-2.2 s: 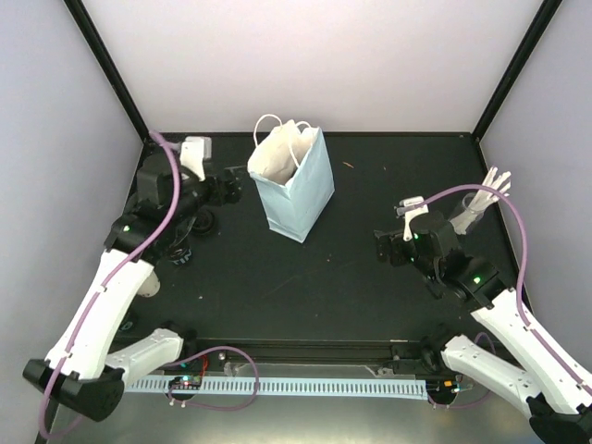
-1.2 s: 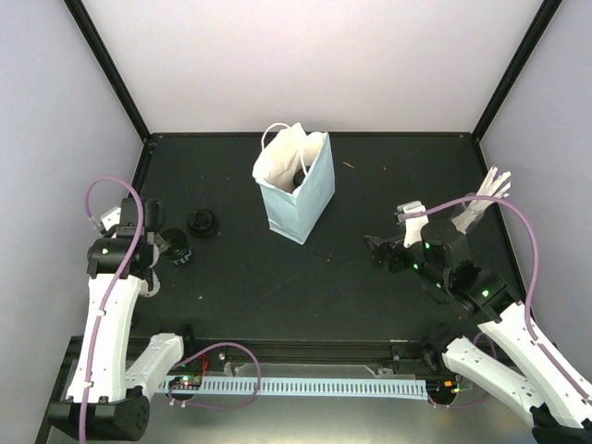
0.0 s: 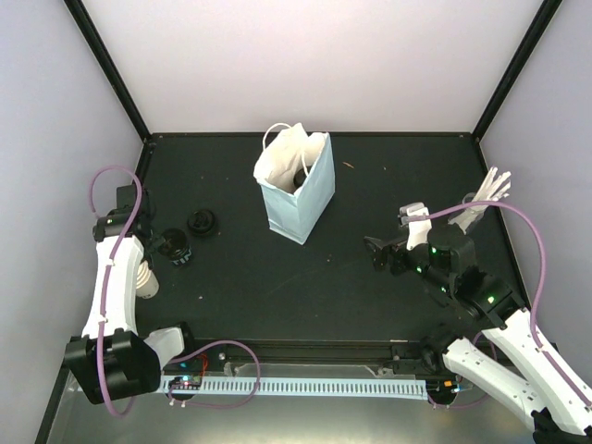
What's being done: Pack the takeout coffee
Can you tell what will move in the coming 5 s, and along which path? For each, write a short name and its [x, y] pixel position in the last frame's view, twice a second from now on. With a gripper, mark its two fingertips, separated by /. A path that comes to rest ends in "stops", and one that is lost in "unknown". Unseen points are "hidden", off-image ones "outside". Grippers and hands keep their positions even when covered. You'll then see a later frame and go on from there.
white paper cup: hidden hidden hidden hidden hidden [144, 254] [205, 260] [252, 265] [272, 266] [292, 267] [298, 267]
left gripper: [151, 247]/[128, 258] [139, 244]/[122, 251] [137, 248]/[121, 255] [138, 247]/[122, 253] [135, 239]/[119, 246] [152, 237]/[136, 246] [205, 245]/[192, 260] [250, 251]/[239, 271] [279, 256]/[271, 278] [309, 261]/[302, 284] [289, 246]/[277, 265]

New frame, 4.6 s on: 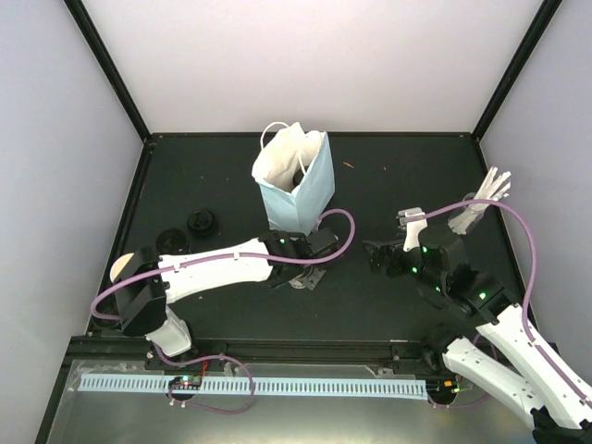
black cup lid: [202, 221] [202, 221] [202, 221] [202, 221] [202, 221] [202, 221] [202, 220] [201, 218] [197, 207] [207, 212] [232, 236]
second black cup lid: [202, 224] [202, 224] [202, 224] [202, 224] [202, 224] [202, 224] [202, 223] [201, 222] [198, 211] [211, 216] [239, 237]
left gripper: [316, 262]/[310, 286] [280, 241]/[265, 257] [243, 219]/[220, 229] [220, 208]/[192, 213] [219, 213]/[190, 217] [216, 214]/[189, 218] [215, 215]/[189, 219] [214, 214]/[188, 218] [210, 202]/[186, 209] [215, 203]/[200, 221] [232, 225]/[230, 248]
right gripper: [363, 242]/[374, 272] [363, 243]/[374, 272] [363, 243]/[375, 273] [362, 243]/[375, 273] [361, 244]/[374, 274] [361, 244]/[374, 275] [361, 244]/[374, 275] [361, 245]/[374, 275] [355, 246]/[369, 274] [315, 249]/[334, 271] [256, 253]/[276, 267]

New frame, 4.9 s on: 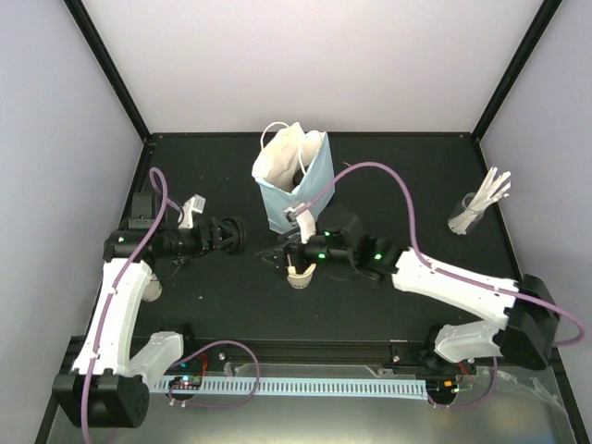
black cup lid: [231, 235] [234, 240] [236, 244] [251, 259] [284, 259] [294, 260] [297, 262] stops
second black cup lid: [238, 236] [251, 248] [264, 261] [276, 252] hidden hidden hidden [278, 251] stops
left gripper: [231, 225]/[229, 247] [234, 229]/[231, 251] [236, 234]/[233, 255] [255, 248]/[247, 270] [294, 251]/[279, 270] [306, 253]/[287, 268] [310, 257]/[287, 268] stops
right gripper: [256, 253]/[277, 267] [255, 247]/[270, 266] [253, 240]/[264, 264] [293, 236]/[305, 259] [328, 242]/[339, 264] [334, 246]/[342, 266] [332, 248]/[336, 266] [329, 250]/[332, 267] [324, 252]/[328, 268] [319, 251]/[324, 266] [317, 251]/[321, 265]

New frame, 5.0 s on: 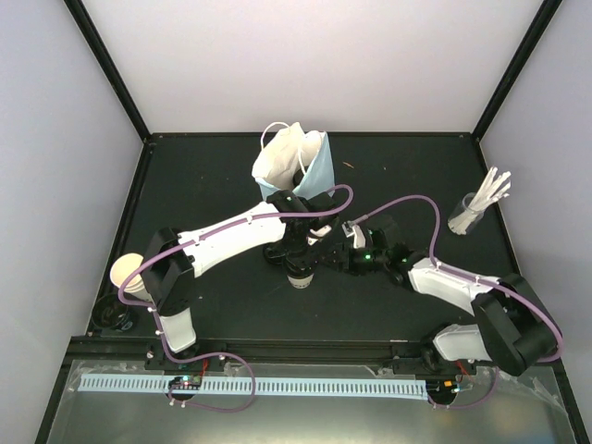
white paper cup: [299, 269] [299, 269] [299, 269] [299, 269] [299, 269] [299, 269] [305, 272] [309, 273] [311, 272] stops
black cup lid: [299, 264] [299, 264] [299, 264] [299, 264] [299, 264] [299, 264] [305, 266] [309, 267] [311, 266] stops
left gripper: [313, 259]/[288, 267] [313, 259]/[288, 267] [314, 261]/[289, 269] [314, 261]/[289, 269] [314, 261]/[289, 269] [314, 261]/[289, 269] [321, 264]/[296, 273] [324, 265]/[299, 273] [327, 263]/[301, 270] stops
right gripper: [317, 251]/[321, 265] [316, 250]/[320, 265] [314, 249]/[318, 265] [311, 242]/[316, 259] [307, 239]/[311, 255] [301, 237]/[305, 253] [308, 240]/[311, 257] [328, 255]/[330, 268] [333, 274]/[335, 284] [331, 285]/[334, 293] [324, 277]/[327, 287]

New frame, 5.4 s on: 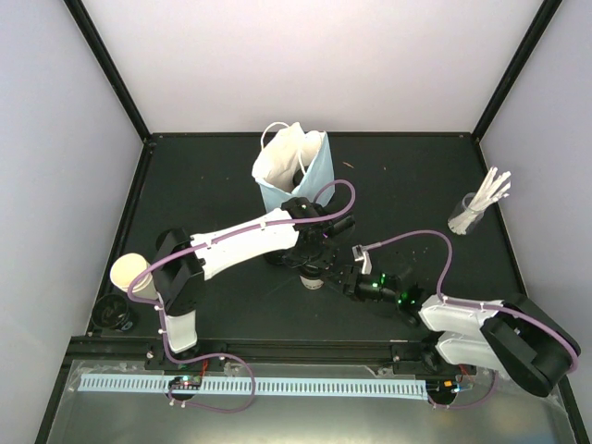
white paper cup: [313, 270] [314, 269] [315, 269] [317, 271] [317, 272] [317, 272] [317, 272] [317, 272] [321, 268] [332, 257] [352, 239]
black cup lid: [313, 264] [314, 262] [315, 263] [317, 265] [317, 265] [317, 265] [317, 265] [317, 265] [322, 262] [338, 254] [360, 238]
left gripper: [329, 259]/[302, 265] [331, 258]/[304, 264] [335, 256]/[306, 262] [341, 254]/[310, 258] [288, 215]/[281, 234] [244, 208]/[244, 232] [235, 210]/[234, 234] [233, 211]/[232, 236] [239, 200]/[237, 225] [258, 162]/[256, 185] [269, 148]/[264, 162]
right gripper: [319, 268]/[321, 279] [328, 271]/[330, 282] [332, 273]/[339, 287] [333, 274]/[348, 294] [328, 262]/[344, 285] [308, 260]/[324, 282] [301, 262]/[320, 280] [299, 265]/[323, 277] [304, 261]/[328, 274] [323, 246]/[338, 273] [349, 230]/[362, 262]

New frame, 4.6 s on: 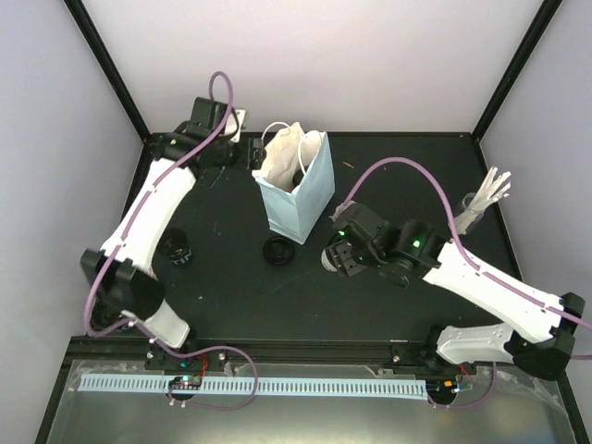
light blue paper bag: [294, 182] [294, 182] [329, 198] [340, 217] [346, 232] [342, 240] [347, 236] [349, 257] [350, 266] [353, 274] [353, 278]
white paper cup: [339, 256] [357, 233] [418, 184] [387, 218] [370, 238] [379, 235] [378, 238] [335, 273] [331, 275] [338, 281] [337, 284]
black cup lid: [345, 254] [365, 231] [432, 187] [398, 220] [379, 240] [388, 237] [390, 241] [346, 273] [341, 276] [343, 284] [340, 288]
lidded coffee in cardboard carrier: [304, 184] [304, 184] [330, 197] [342, 218] [349, 232] [347, 233] [348, 238] [348, 251] [346, 254] hidden hidden
left gripper: [265, 145]/[262, 166] [270, 149]/[265, 160] [315, 168]/[309, 176] [328, 189]/[322, 198] [335, 211]/[328, 219] [332, 233]/[324, 242] [329, 233]/[321, 241] [335, 239]/[325, 247] [335, 246]/[324, 254] [310, 211]/[298, 228] [313, 199]/[306, 217]
right gripper: [329, 245]/[344, 274] [356, 225]/[369, 257] [424, 187]/[434, 224] [392, 217]/[404, 248] [374, 235]/[385, 263] [384, 231]/[389, 262] [385, 234]/[391, 264] [344, 262]/[348, 293] [338, 264]/[343, 295] [338, 273]/[347, 300] [330, 279]/[345, 303]

